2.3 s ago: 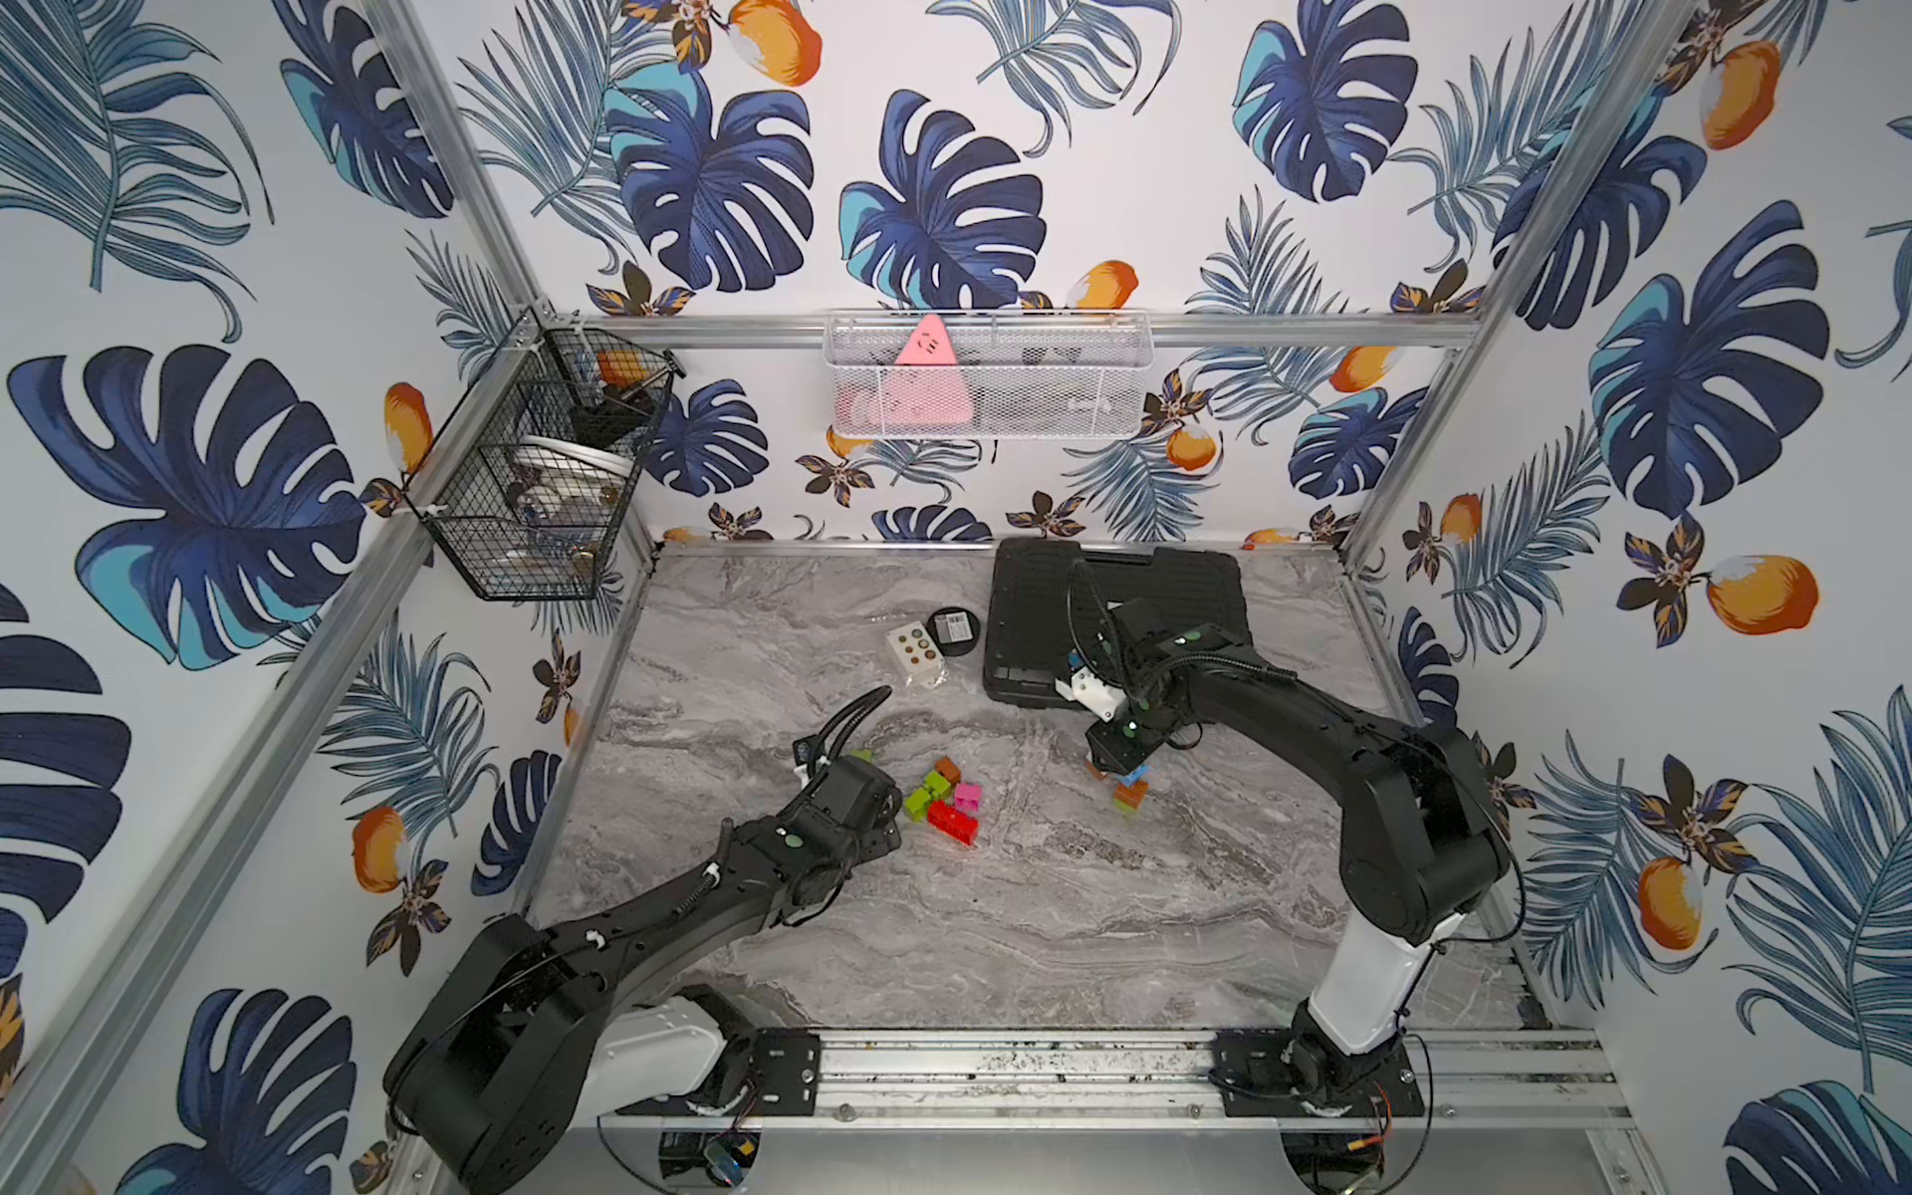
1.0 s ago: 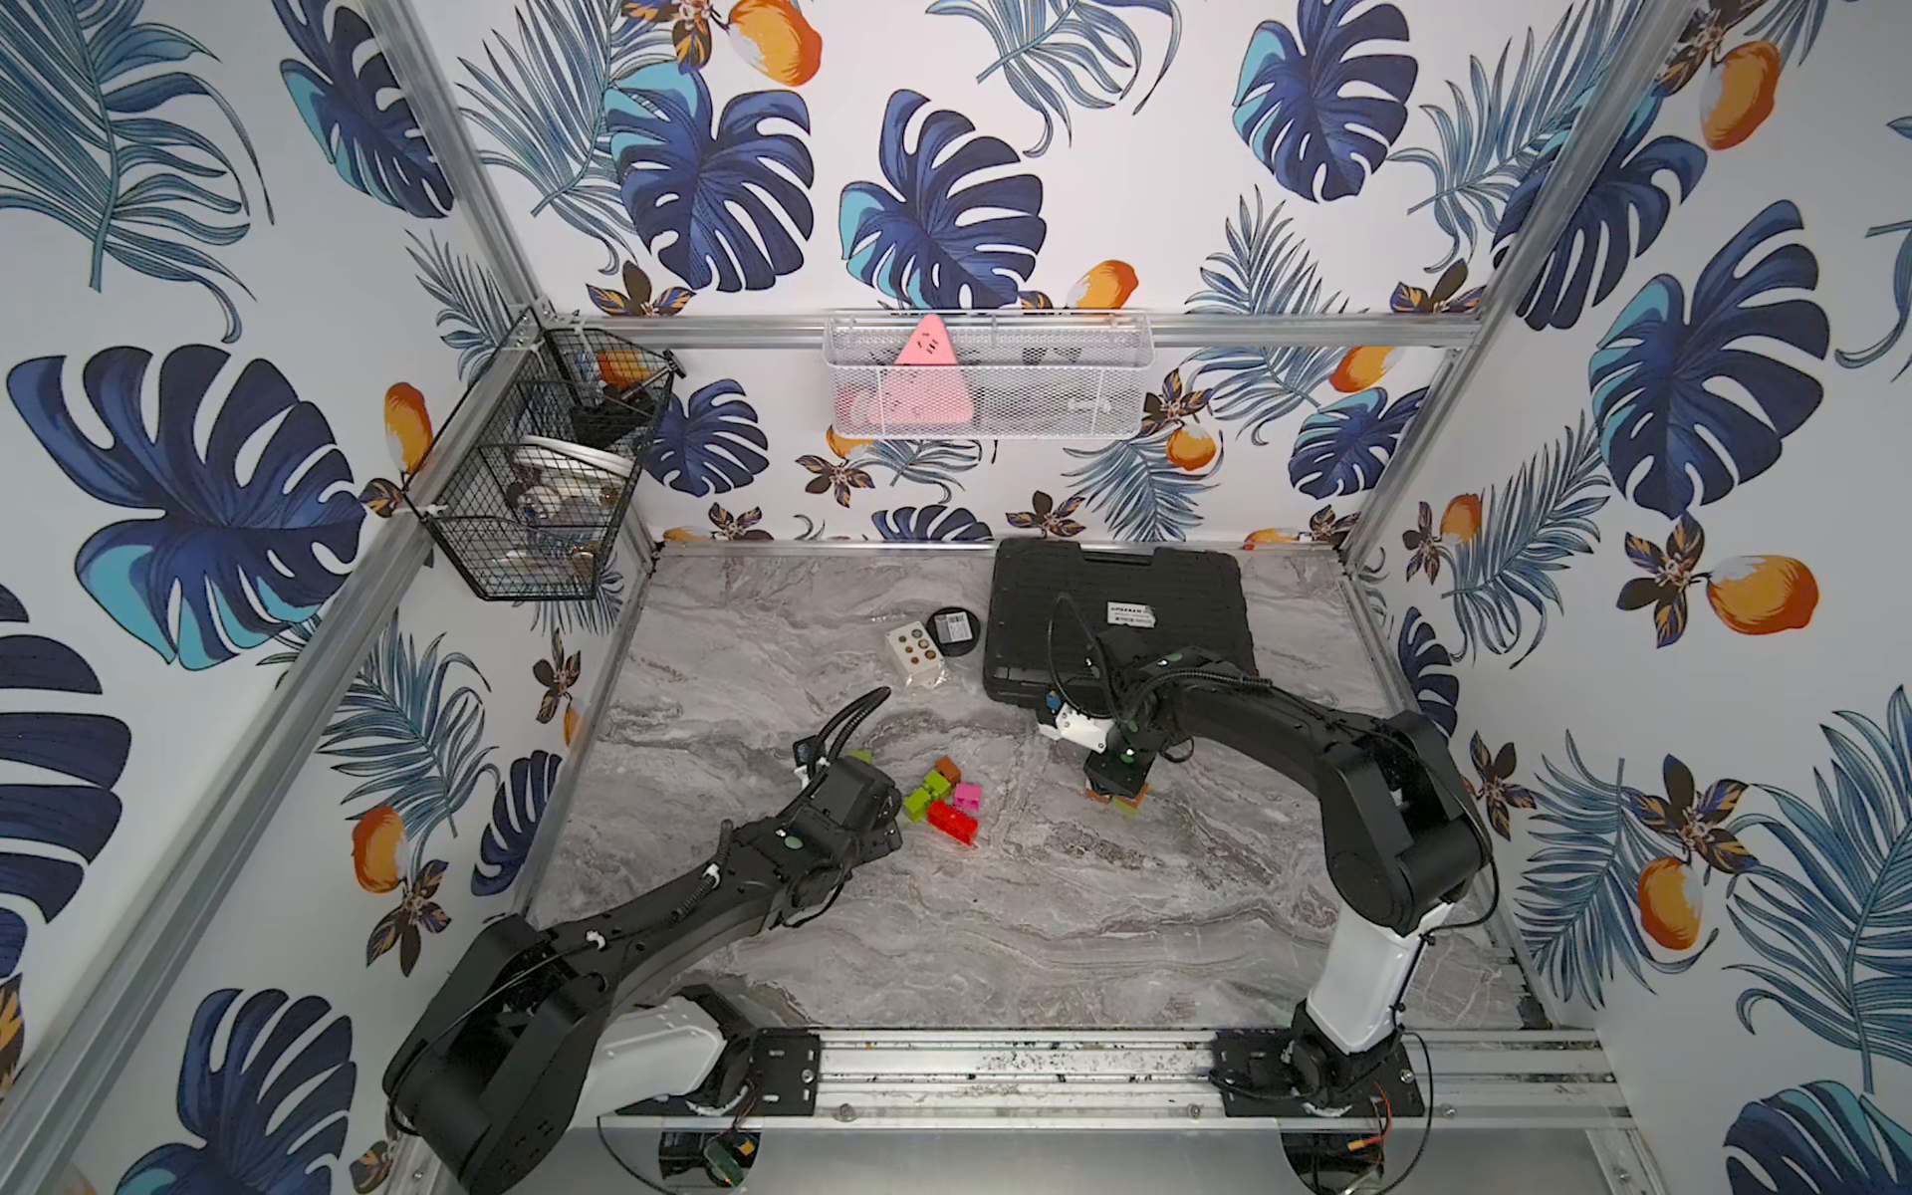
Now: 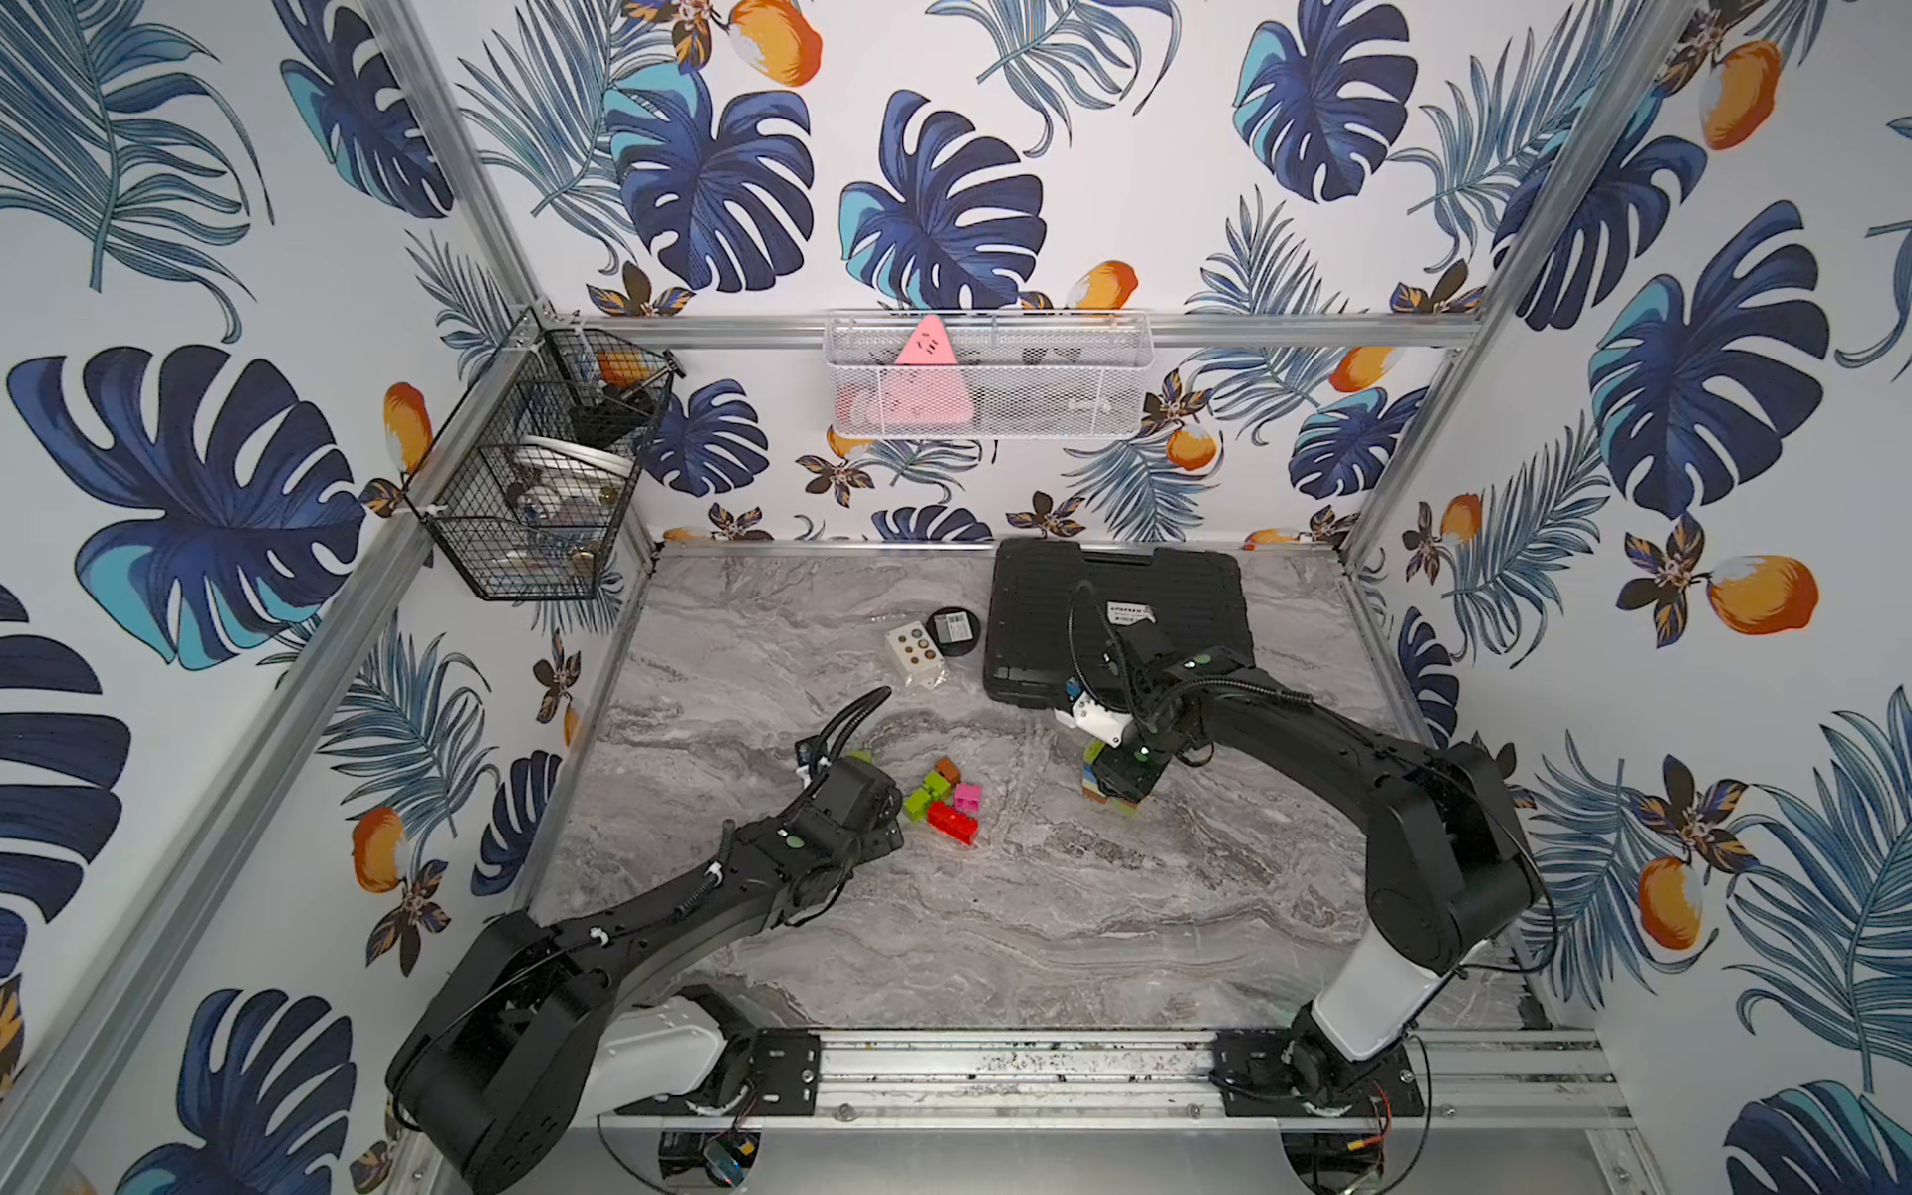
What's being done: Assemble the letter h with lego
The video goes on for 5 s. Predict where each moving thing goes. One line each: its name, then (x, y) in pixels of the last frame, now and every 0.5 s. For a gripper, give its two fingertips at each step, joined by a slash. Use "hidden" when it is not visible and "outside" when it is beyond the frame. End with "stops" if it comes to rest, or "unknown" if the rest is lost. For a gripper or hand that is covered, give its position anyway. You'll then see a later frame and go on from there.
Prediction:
multicolored lego assembly: (1111, 774) (1110, 774) (1108, 774) (1108, 774) (1108, 774) (1099, 783) (1049, 828) (1004, 896) (964, 928) (936, 933) (911, 935)
left gripper: (893, 839)/(860, 816) (895, 841)/(862, 817) (896, 842)/(863, 819) (896, 842)/(863, 819) (897, 842)/(864, 819) (898, 842)/(865, 818) (889, 837)/(856, 813) (873, 836)/(840, 813) (862, 839)/(829, 815) stops
right gripper: (1102, 783)/(1135, 798) (1111, 783)/(1142, 798) (1117, 783)/(1147, 798) (1117, 783)/(1147, 798) (1117, 783)/(1147, 798) (1109, 791)/(1137, 807) (1066, 834)/(1086, 851) (1019, 900)/(1037, 915) (981, 931)/(999, 936) (949, 930)/(968, 933) (917, 923)/(938, 926)

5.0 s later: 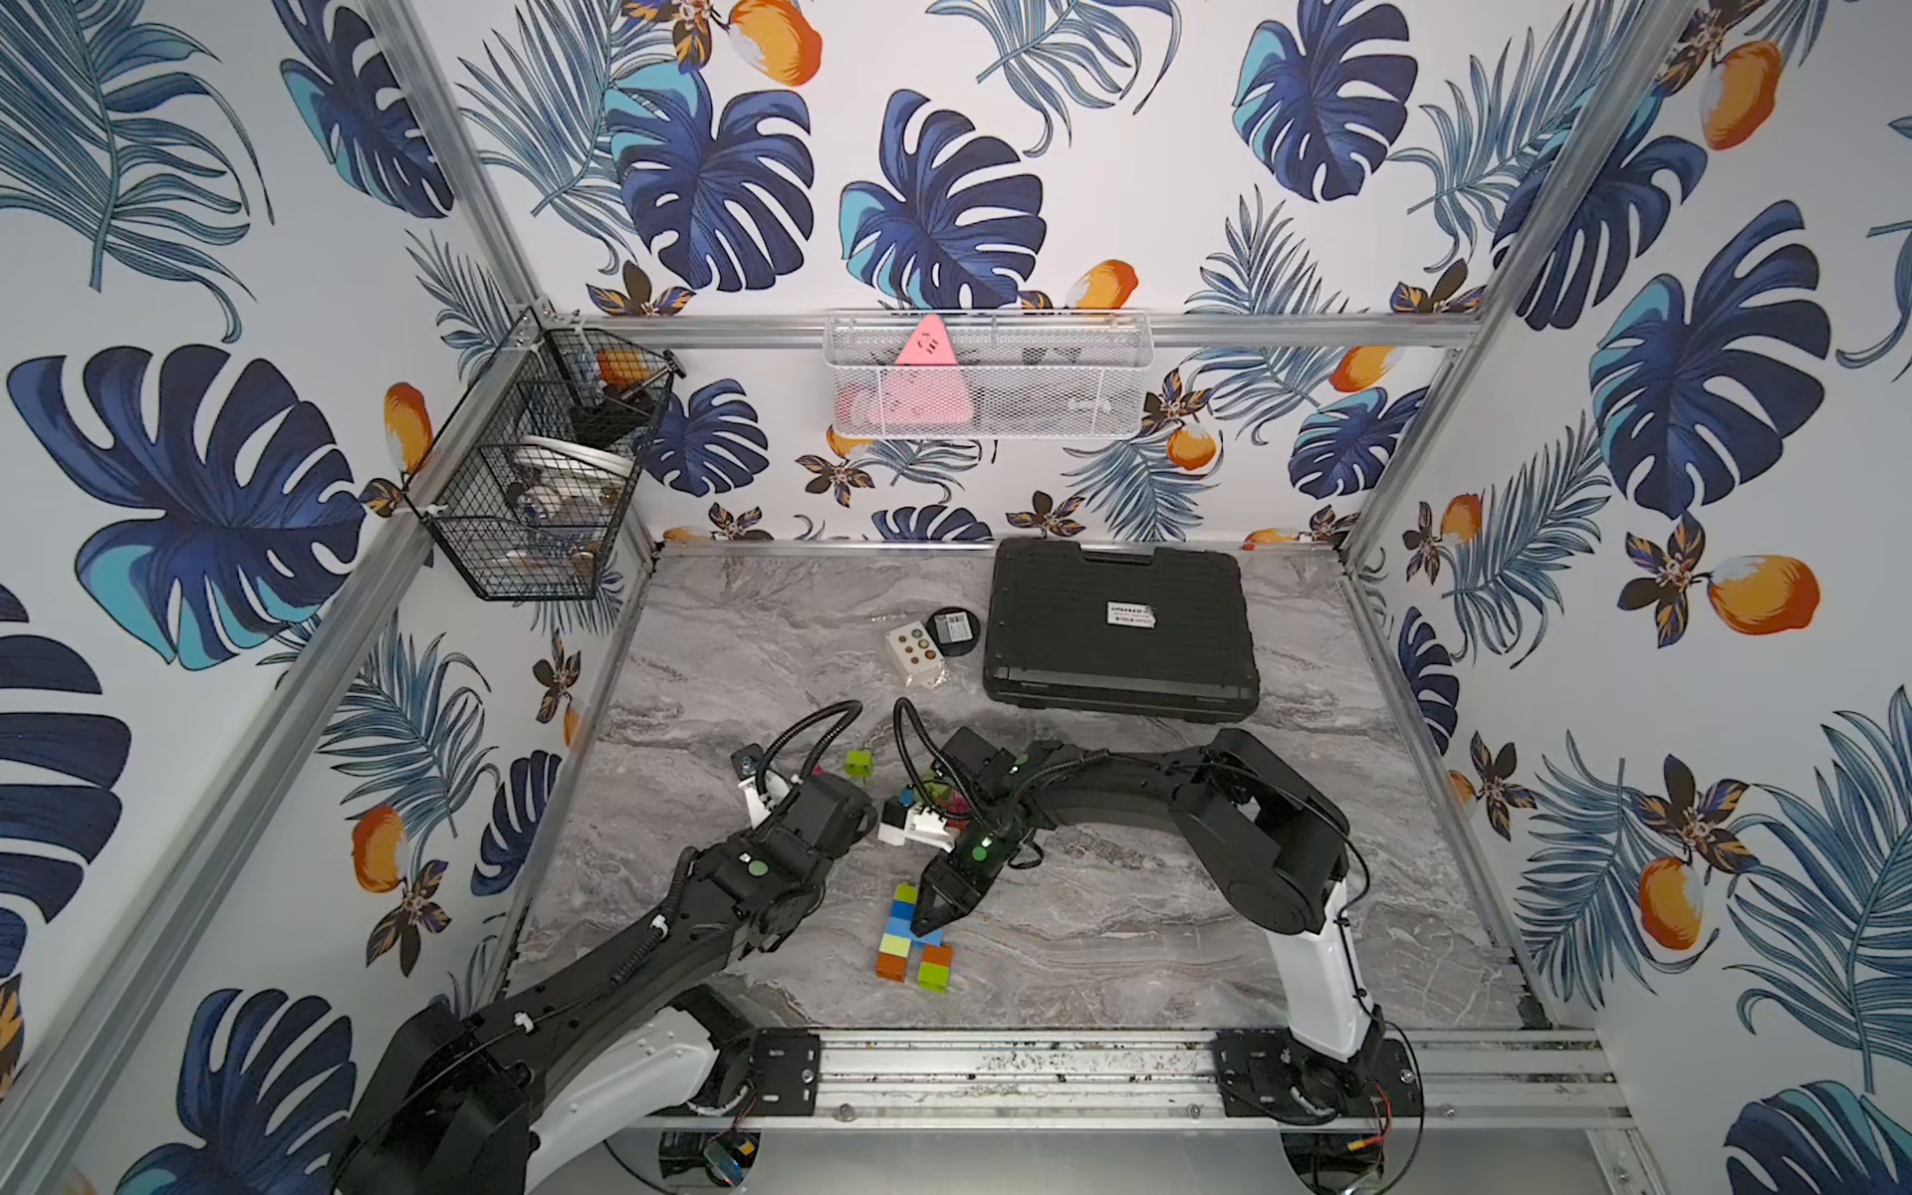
pink lego brick: hidden hidden (965, 798) (965, 798) (965, 798) hidden hidden (1061, 881) hidden hidden hidden
right gripper: (917, 923)/(938, 926) (956, 893)/(1004, 905) (968, 836)/(998, 860) (965, 775)/(982, 795) (965, 787)/(979, 805) (1002, 804)/(1014, 823) (1052, 859)/(1067, 882) (1037, 873)/(1064, 894) (1024, 859)/(1049, 884) (1012, 845)/(1034, 873) (995, 854)/(1017, 881)

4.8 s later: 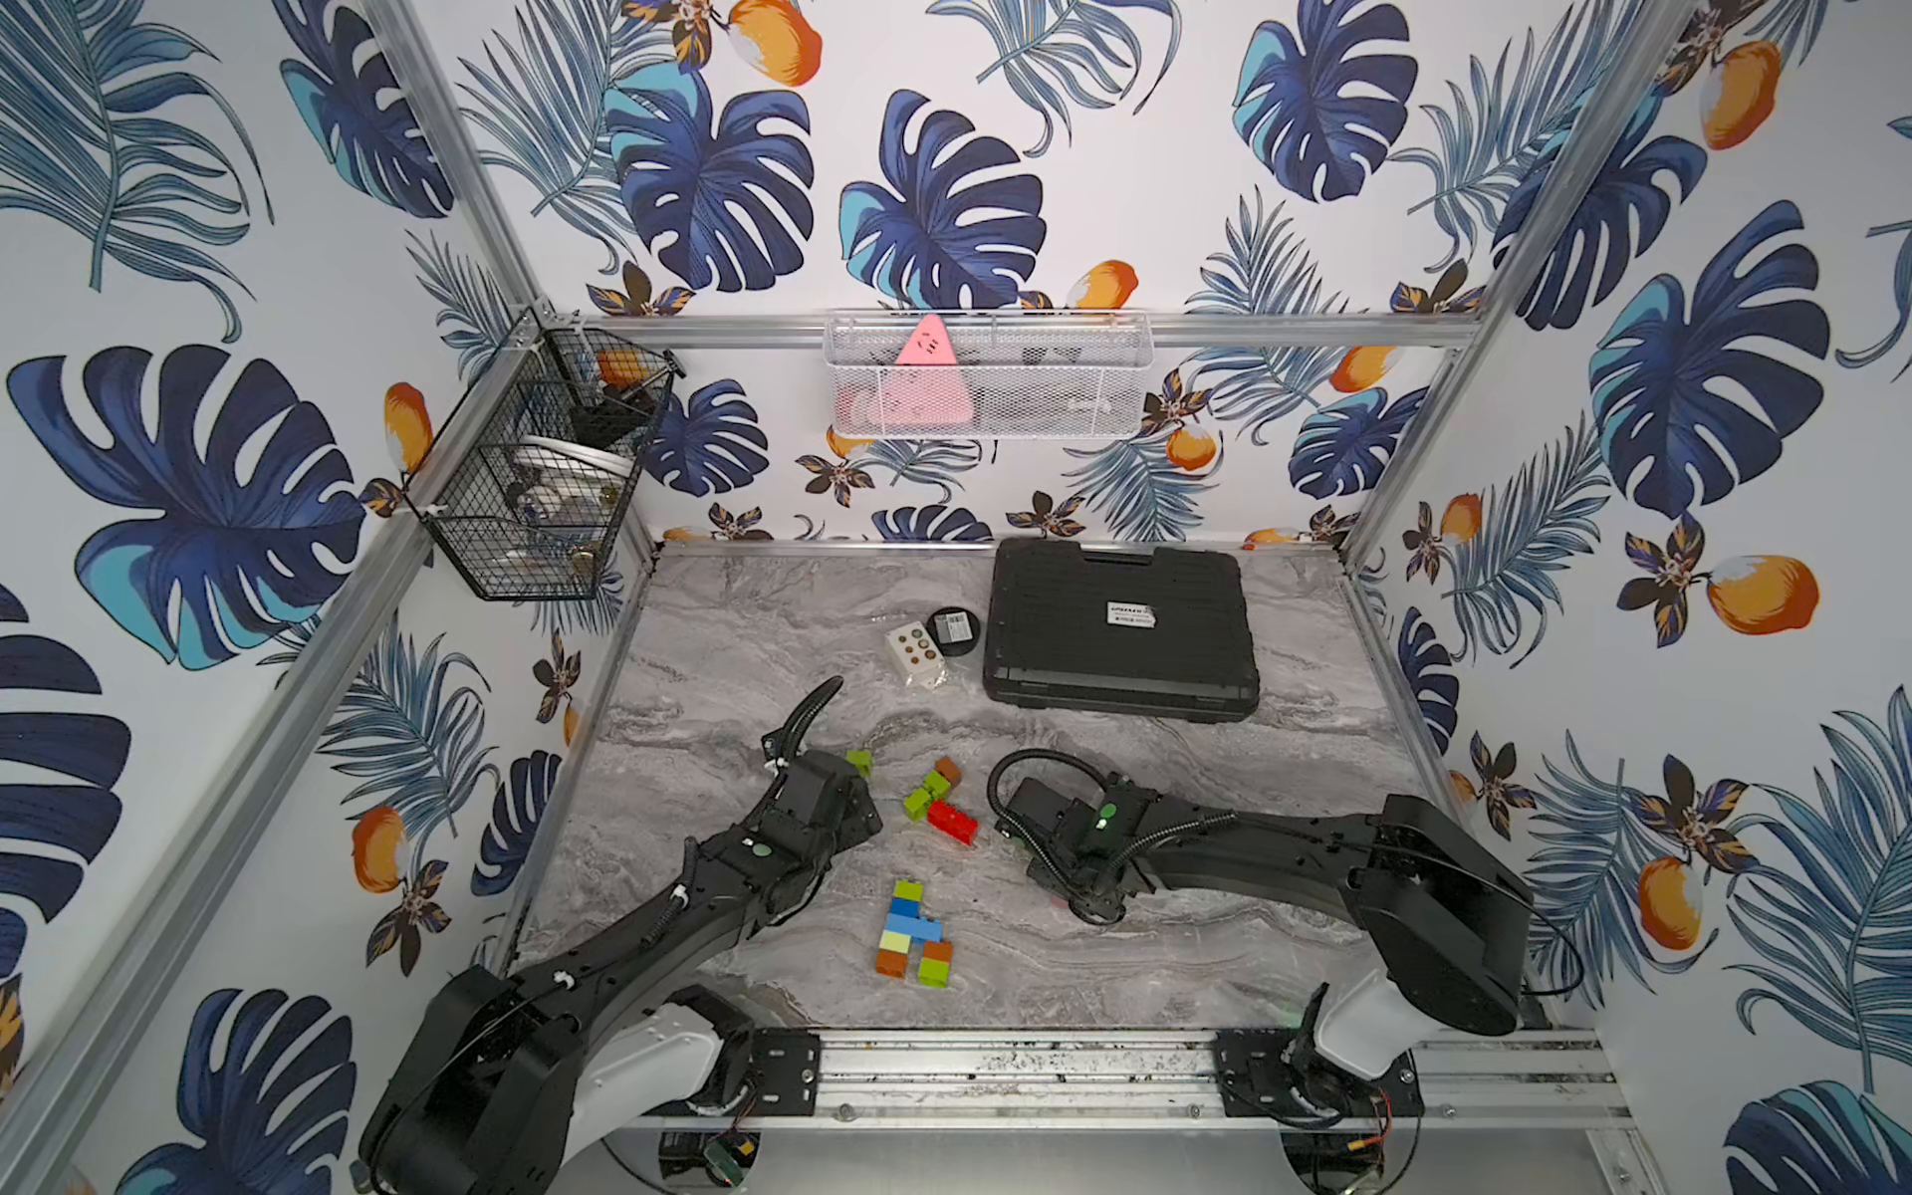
pink lego brick: hidden (986, 890) (1016, 893) hidden hidden hidden (1074, 898) (1071, 886) (1070, 878) hidden hidden
left gripper: (875, 825)/(842, 801) (875, 825)/(842, 801) (875, 825)/(842, 801) (901, 841)/(886, 806) (926, 857)/(930, 812) (996, 889)/(992, 859) (1084, 921)/(1051, 924) (1075, 906)/(1049, 899) (1070, 901)/(1048, 884) (1070, 911)/(1046, 884) (997, 848)/(963, 825)
right gripper: (1007, 842)/(1028, 872) (977, 872)/(1001, 893) (1004, 878)/(1028, 899) (1013, 879)/(1033, 900) (1022, 881)/(1039, 902) (1042, 885)/(1061, 901) (1071, 880)/(1097, 891) (1083, 849)/(1115, 866) (1114, 825)/(1152, 850) (1174, 813)/(1216, 845) (1159, 814)/(1207, 844)

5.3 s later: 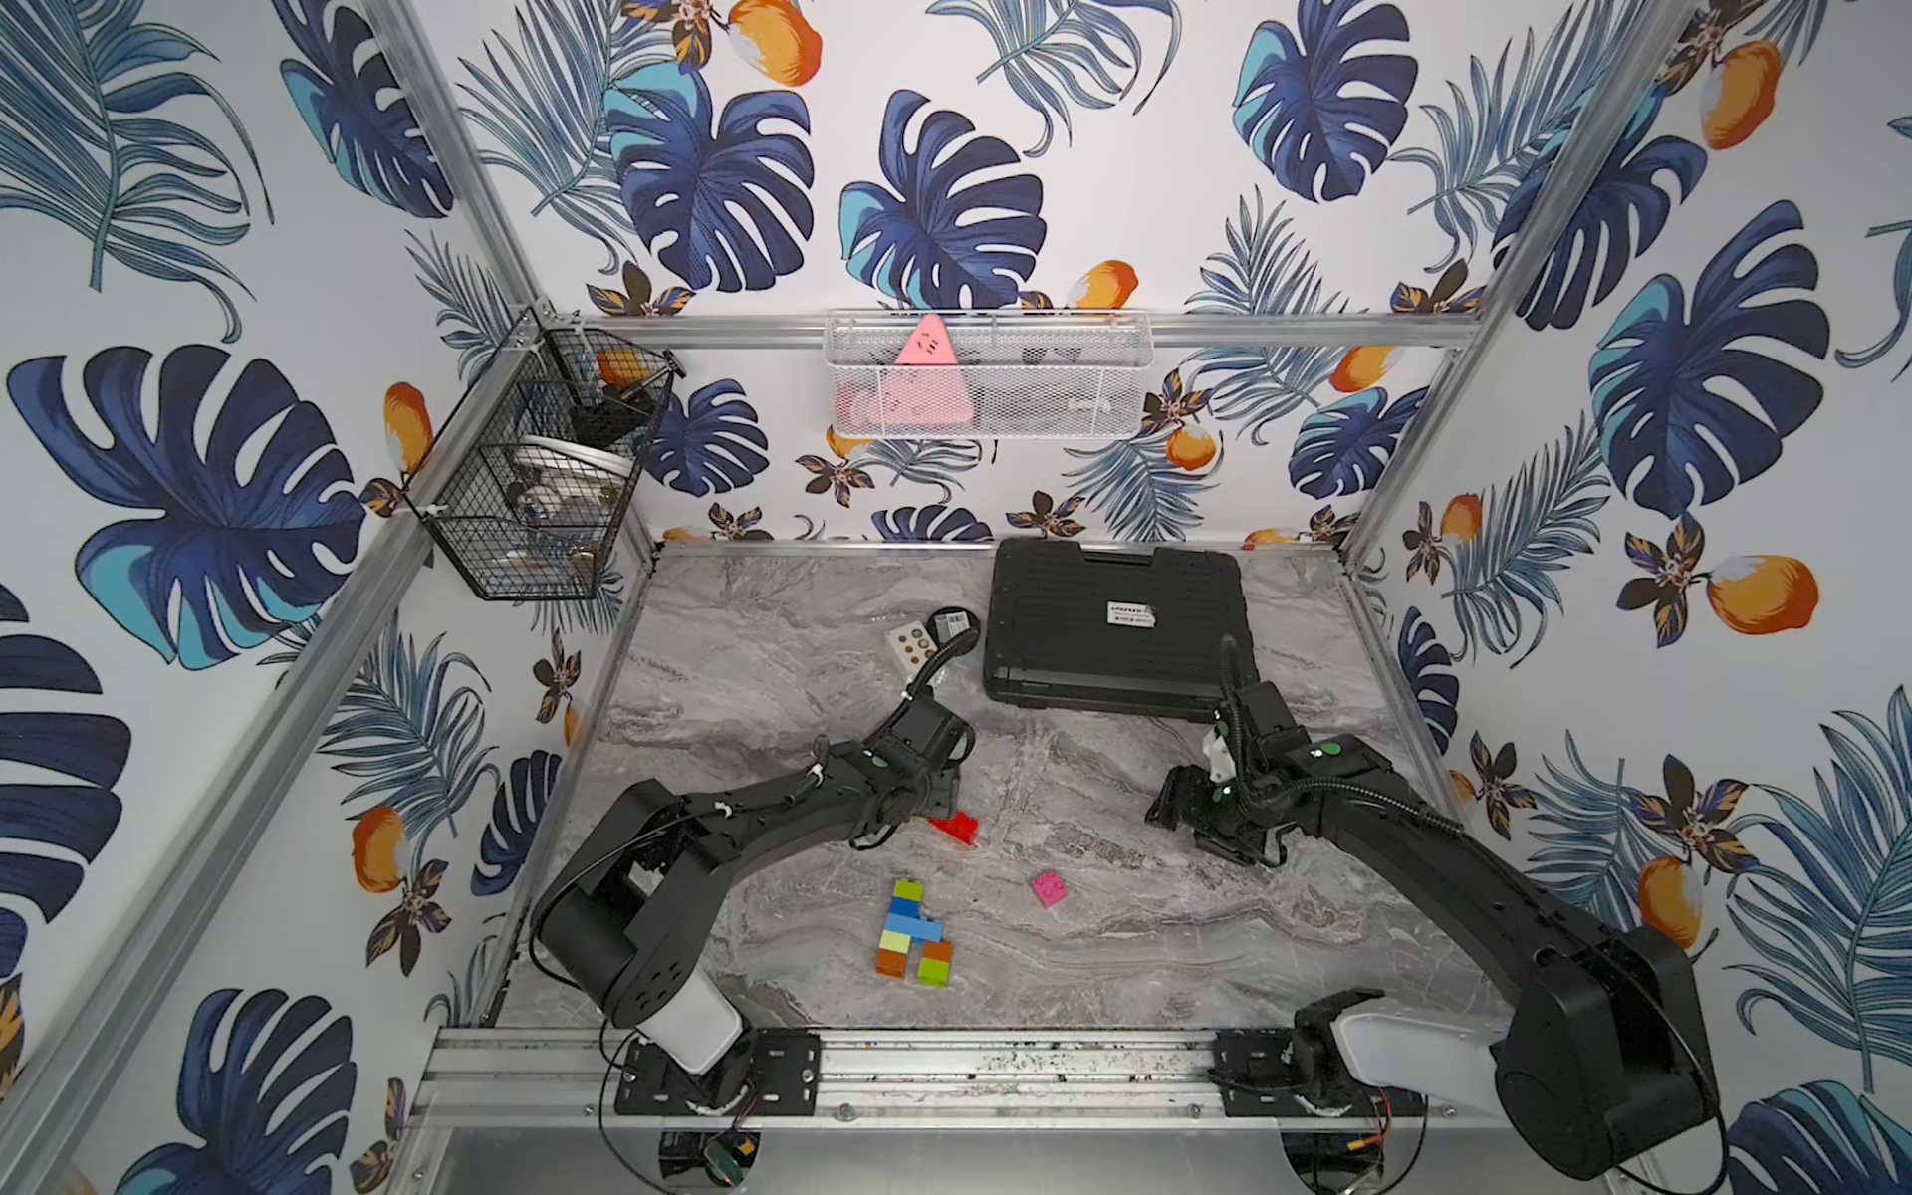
lime green lego brick: hidden (917, 804) hidden hidden hidden hidden (1040, 862) hidden (1075, 845) (1108, 853) (1156, 863)
left gripper: (953, 810)/(914, 789) (944, 798)/(908, 783) (929, 818)/(903, 793) (926, 820)/(904, 795) (945, 819)/(933, 797) (1009, 840)/(1005, 821) (1059, 878)/(1049, 856) (1059, 884)/(1046, 860) (1063, 881)/(1030, 831) (1025, 859)/(998, 802) (968, 825)/(962, 777)
right gripper: (1150, 816)/(1201, 842) (1144, 813)/(1195, 842) (1142, 815)/(1190, 842) (1133, 822)/(1181, 848) (1111, 819)/(1157, 843) (1065, 813)/(1107, 839) (1030, 835)/(1064, 859) (1021, 861)/(1048, 878) (1044, 840)/(1075, 860) (1087, 832)/(1124, 851) (1132, 839)/(1174, 854)

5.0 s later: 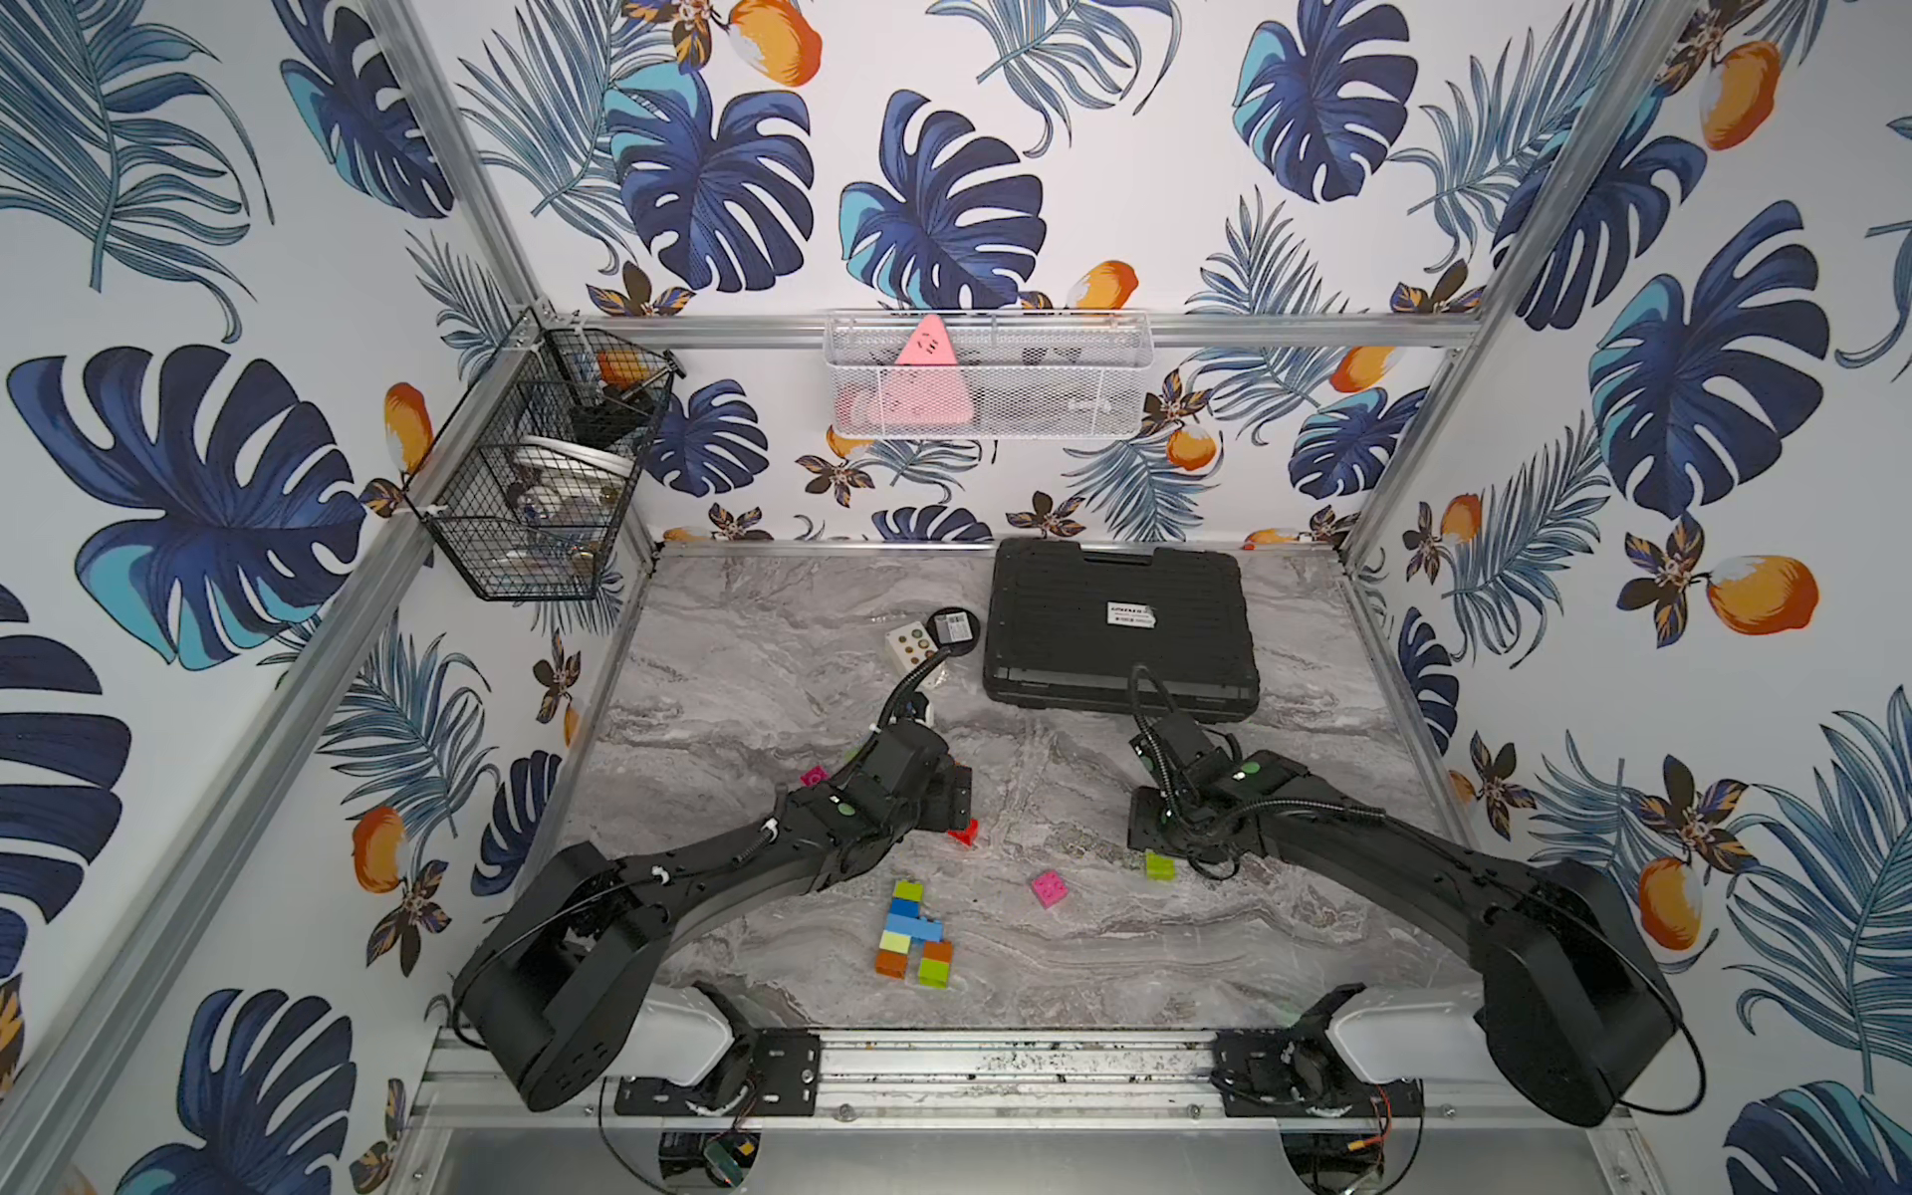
lime green lego brick: hidden hidden hidden hidden (1038, 806) (1082, 820) (1087, 818) hidden hidden (1105, 869) (1105, 863)
left gripper: (968, 825)/(962, 777) (961, 813)/(946, 777) (955, 801)/(934, 778) (985, 803)/(972, 783) (1055, 812)/(1050, 793) (1090, 828)/(1097, 803) (1072, 819)/(1084, 787) (996, 809)/(1003, 766) (930, 820)/(930, 767) stops
right gripper: (1132, 839)/(1174, 854) (1134, 800)/(1158, 824) (1130, 804)/(1154, 828) (1112, 821)/(1139, 830) (1078, 847)/(1111, 828) (1064, 835)/(1094, 811) (1071, 834)/(1101, 809) (1078, 853)/(1114, 840) (1087, 870)/(1122, 873) (1084, 872)/(1126, 875) (1087, 857)/(1135, 863)

